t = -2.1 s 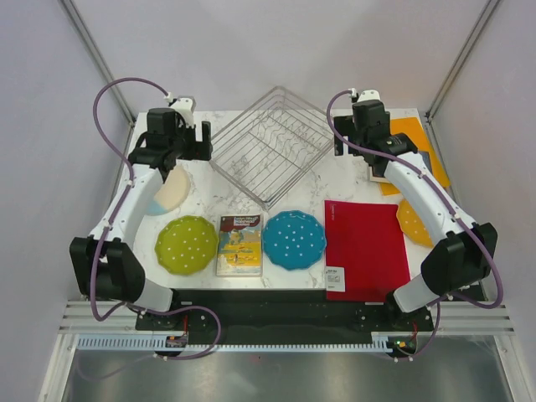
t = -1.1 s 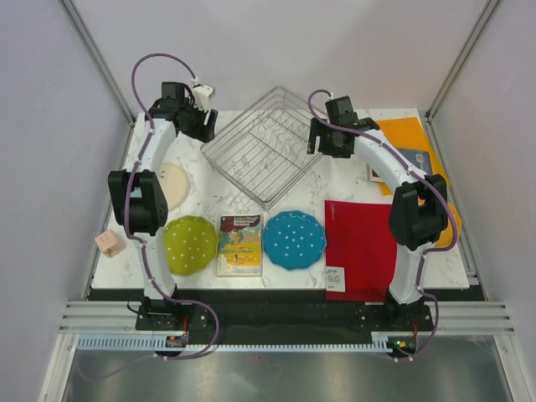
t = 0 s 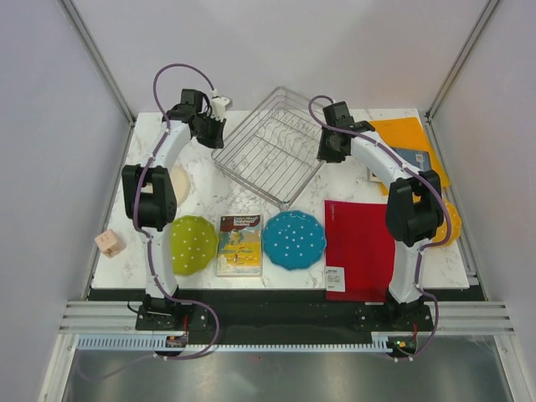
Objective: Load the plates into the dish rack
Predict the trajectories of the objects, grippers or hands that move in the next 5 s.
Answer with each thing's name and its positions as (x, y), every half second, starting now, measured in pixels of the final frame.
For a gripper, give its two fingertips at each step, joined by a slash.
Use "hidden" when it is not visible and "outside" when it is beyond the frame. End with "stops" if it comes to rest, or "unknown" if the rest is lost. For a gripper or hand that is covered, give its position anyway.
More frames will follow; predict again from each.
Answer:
wire dish rack: (276, 148) (279, 151) (286, 151) (291, 146) (297, 141) (302, 138) stops
robot's left gripper: (223, 146)/(223, 146) (225, 154)/(231, 156) (237, 151)/(243, 153) (244, 150)/(249, 152) (250, 149)/(255, 152) (257, 152)/(261, 154) (250, 145)/(263, 151) (240, 221)/(248, 223) (254, 239)/(256, 239) (256, 243)/(259, 243) (257, 239)/(260, 239)
robot's right gripper: (320, 160)/(326, 161) (330, 156)/(330, 156) (334, 145)/(334, 145) (338, 138)/(338, 138) (345, 136)/(345, 136) (348, 129)/(348, 129) (349, 129)/(369, 129) (337, 188)/(357, 187) (321, 222)/(334, 222) (308, 221)/(317, 217) (311, 224)/(315, 221)

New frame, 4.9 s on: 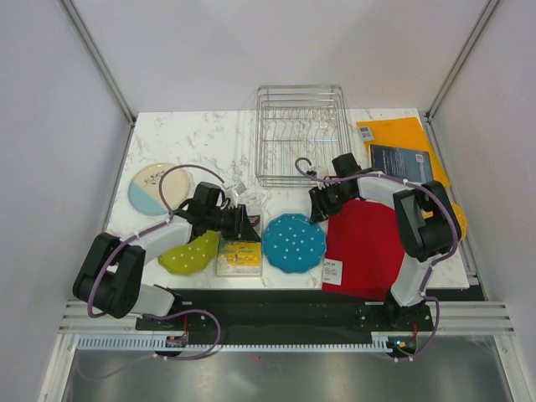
blue dotted plate: (294, 243) (294, 246) (301, 244) (297, 218) (294, 219) (291, 224) (292, 218) (305, 174) (320, 128) (340, 99) (344, 103)
robot's left gripper: (257, 239)/(260, 239) (252, 230)/(257, 230) (249, 226)/(257, 226) (252, 222)/(261, 223) (259, 217)/(267, 217) (265, 217)/(265, 217) (268, 216)/(268, 216) (257, 194)/(264, 194) (234, 171)/(246, 175) (234, 175)/(246, 178) (237, 178)/(248, 181)
robot's right gripper: (310, 223)/(315, 221) (312, 227)/(312, 227) (318, 224)/(318, 224) (317, 197)/(317, 197) (314, 198)/(314, 198) (305, 199)/(310, 198) (305, 206)/(308, 206) (315, 190)/(316, 190) (341, 117)/(343, 116) (358, 80)/(361, 80) (358, 92)/(360, 92)

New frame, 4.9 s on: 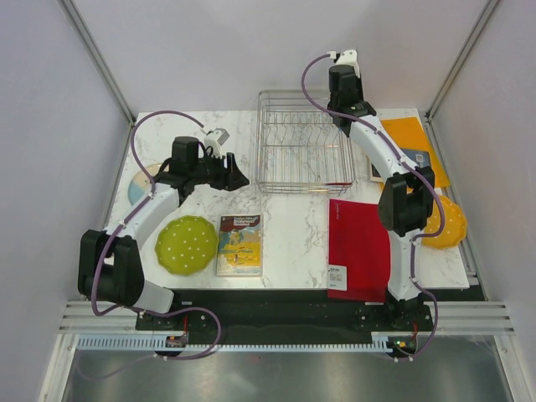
blue dotted plate: (345, 102) (334, 113) (334, 118) stops
orange dotted plate: (435, 220) (435, 220) (435, 220) (435, 220) (435, 220) (435, 220) (435, 220) (437, 221) (419, 213) (373, 229) (330, 245)
robot's left gripper: (237, 178)/(248, 181) (237, 178)/(249, 181) (237, 181)/(249, 183) (231, 165)/(247, 168) (228, 161)/(244, 163) (228, 166)/(243, 168) (225, 170)/(241, 173) (217, 183)/(233, 188) (214, 189)/(231, 195) (215, 197)/(232, 202) (244, 228)/(254, 225)
robot's right gripper: (358, 93)/(360, 92) (343, 100)/(346, 99) (332, 112)/(349, 108) (381, 117)/(408, 121) (408, 206)/(422, 206) (399, 220)/(410, 219) (398, 229)/(407, 226) (409, 224)/(409, 224) (392, 229)/(392, 229) (363, 252)/(363, 252) (336, 275)/(336, 275)

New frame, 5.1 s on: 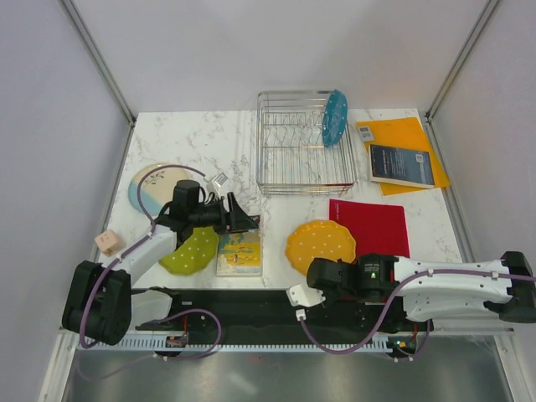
orange dotted plate: (321, 249) (296, 245) (289, 239) (280, 232) (277, 225) (279, 218) (280, 212) (290, 172) (316, 113) (328, 106) (325, 110)
robot's left gripper: (248, 228)/(257, 225) (261, 234)/(270, 232) (267, 231)/(267, 231) (256, 224)/(256, 224) (252, 216)/(252, 216) (253, 210)/(253, 210) (255, 208)/(255, 208) (232, 182)/(246, 184) (212, 183)/(229, 185) (213, 189)/(230, 191) (214, 190)/(231, 193)
robot's right gripper: (329, 276)/(329, 276) (309, 273)/(309, 273) (306, 270)/(301, 262) (341, 268)/(339, 245) (310, 211)/(324, 200) (302, 213)/(312, 212) (299, 212)/(303, 213) (310, 174)/(313, 174) (339, 101)/(343, 101) (336, 101)/(340, 101) (333, 106)/(336, 105)

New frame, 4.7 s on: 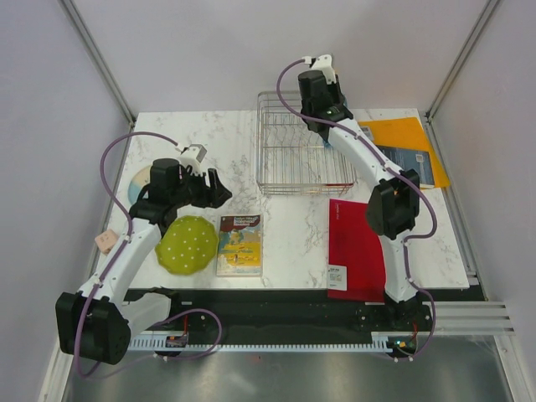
orange dotted plate: (328, 104) (323, 115) (324, 117) stops
green dotted plate: (187, 245) (187, 245) (187, 245) (187, 245) (187, 245) (190, 250) (205, 231) (212, 184) (214, 176) (216, 180) (213, 185)
yellow illustrated book: (240, 245) (240, 245) (240, 245) (240, 245) (240, 245) (245, 244) (258, 242) stops
robot's left gripper: (214, 190)/(231, 193) (212, 190)/(230, 193) (178, 202)/(199, 198) (140, 210)/(163, 199) (126, 199)/(151, 187) (129, 201)/(154, 190) (118, 186)/(144, 175) (152, 182)/(177, 174) (179, 178)/(192, 174) (189, 181)/(195, 178) (195, 183)/(201, 180)
robot's right gripper: (338, 98)/(342, 97) (328, 113)/(332, 113) (307, 122)/(328, 115) (227, 194)/(233, 179) (211, 225)/(215, 212) (200, 228)/(202, 223) (209, 213)/(209, 213) (227, 148)/(227, 148) (226, 150)/(226, 150) (226, 150)/(226, 150) (217, 154)/(217, 154)

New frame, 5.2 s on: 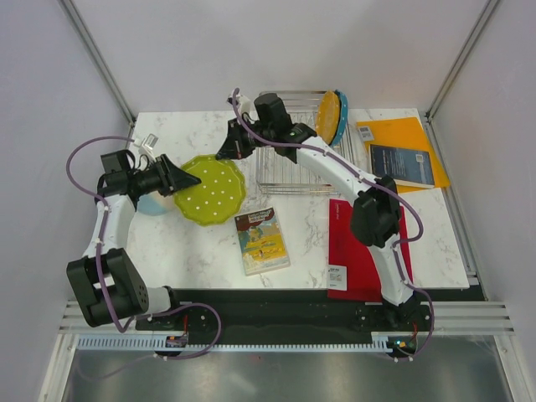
green dotted plate: (209, 189) (209, 193) (213, 193) (215, 195) (215, 195) (240, 161) (281, 107) (304, 104) (316, 110) (316, 117) (322, 120)
robot's left gripper: (197, 183)/(200, 180) (195, 188)/(202, 184) (195, 189)/(198, 188) (196, 191)/(199, 190) (196, 191)/(198, 190) (188, 188)/(198, 185) (148, 171)/(173, 166) (153, 177)/(177, 172) (154, 178)/(178, 172) (155, 182)/(179, 176) (150, 191)/(174, 183)
robot's right gripper: (217, 157)/(217, 157) (218, 160)/(218, 160) (222, 159)/(222, 159) (227, 177)/(234, 173) (229, 187)/(233, 184) (235, 182)/(235, 182) (294, 109)/(298, 108) (326, 85)/(330, 84) (326, 101)/(330, 100) (320, 114)/(324, 114) (298, 114)/(315, 110)

